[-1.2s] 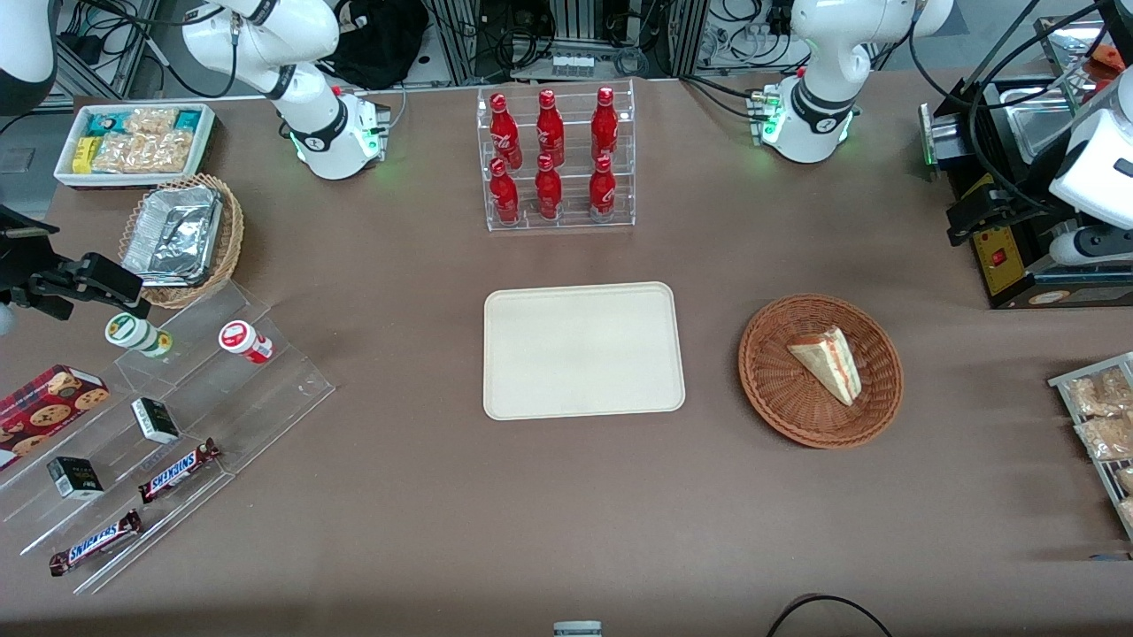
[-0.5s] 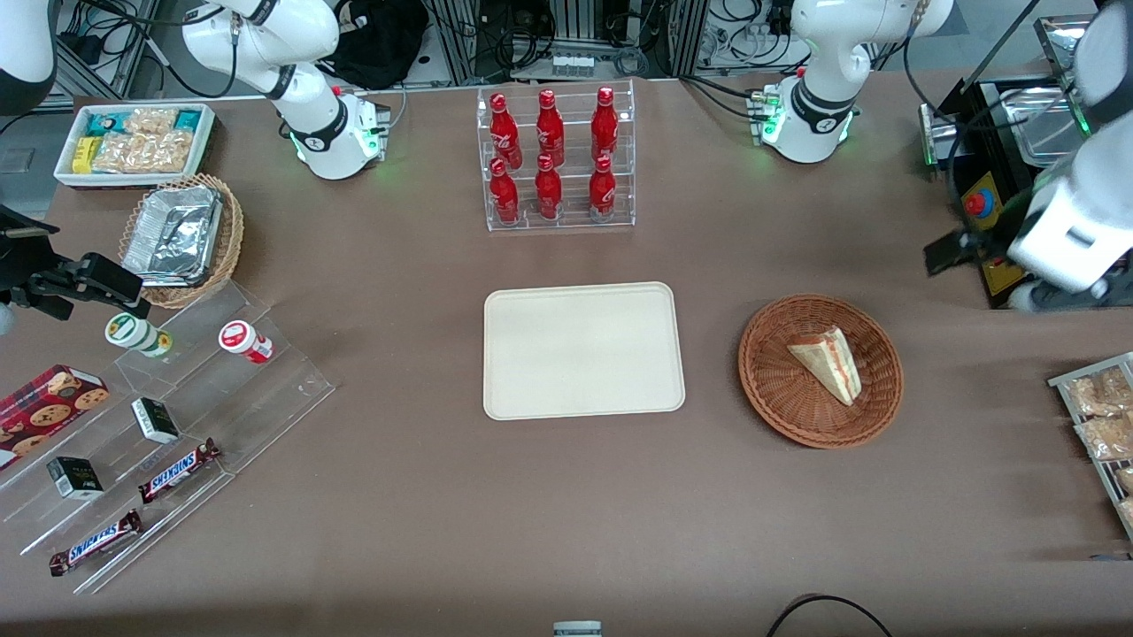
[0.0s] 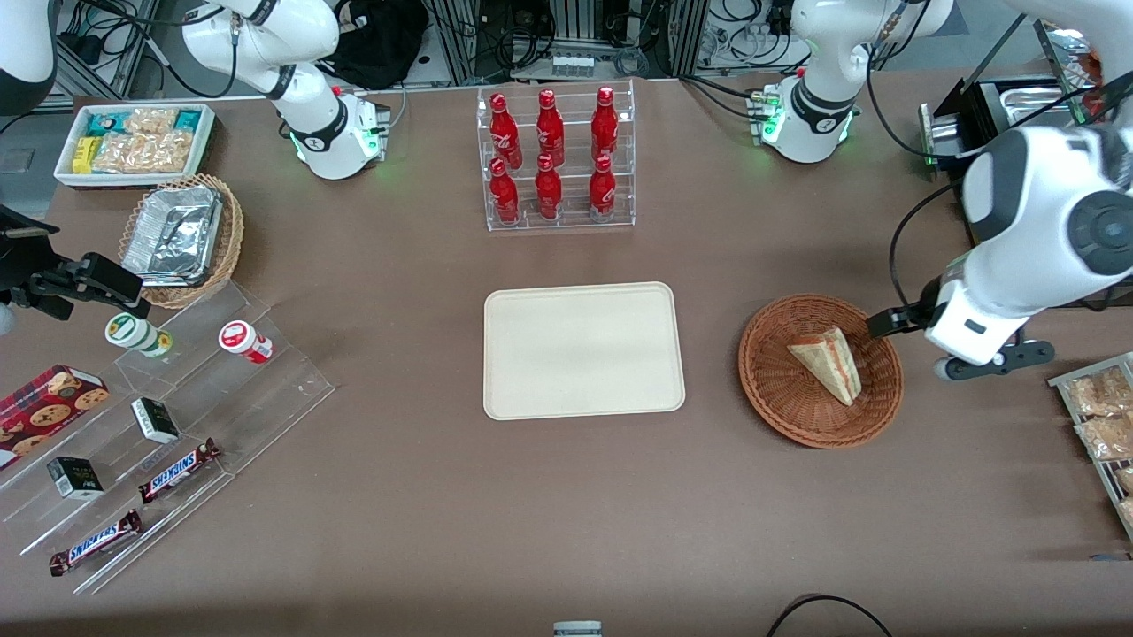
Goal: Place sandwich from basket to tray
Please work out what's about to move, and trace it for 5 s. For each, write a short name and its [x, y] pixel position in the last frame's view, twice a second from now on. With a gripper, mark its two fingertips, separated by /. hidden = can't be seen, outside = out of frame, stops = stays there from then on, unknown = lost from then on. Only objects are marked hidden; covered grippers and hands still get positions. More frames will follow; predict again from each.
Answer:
triangular sandwich: [827, 363] [827, 363] [827, 363] [827, 363] [829, 364] [840, 362] [776, 355] [675, 353] [611, 350] [593, 347] [588, 345]
gripper: [877, 332]/[935, 319] [848, 353]/[891, 329] [819, 352]/[857, 325] [809, 355]/[845, 329] [815, 361]/[844, 338] [834, 353]/[846, 344] [787, 328]/[796, 323] [656, 325]/[664, 322] [601, 334]/[608, 333] [588, 329]/[595, 329] [574, 330]/[598, 329]

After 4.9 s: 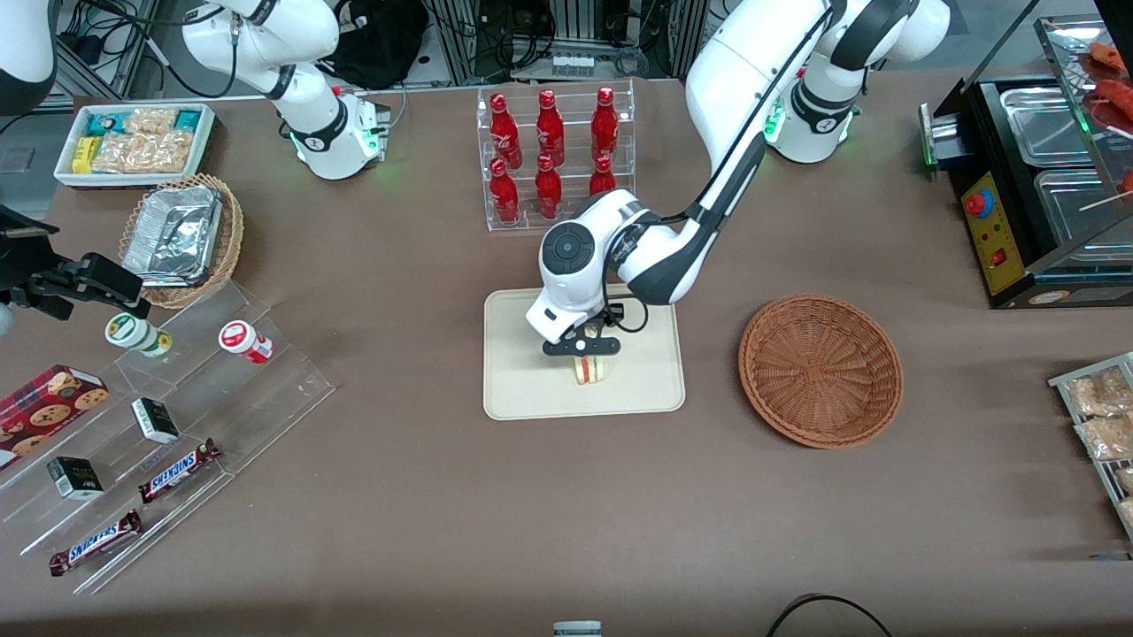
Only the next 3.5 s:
gripper: [578, 329]/[597, 328] [577, 321]/[630, 315] [698, 300]/[759, 282] [848, 271]/[918, 258] [931, 245]/[1005, 239] [967, 236]/[1041, 231] [982, 237]/[1059, 237] [978, 241]/[1056, 242]

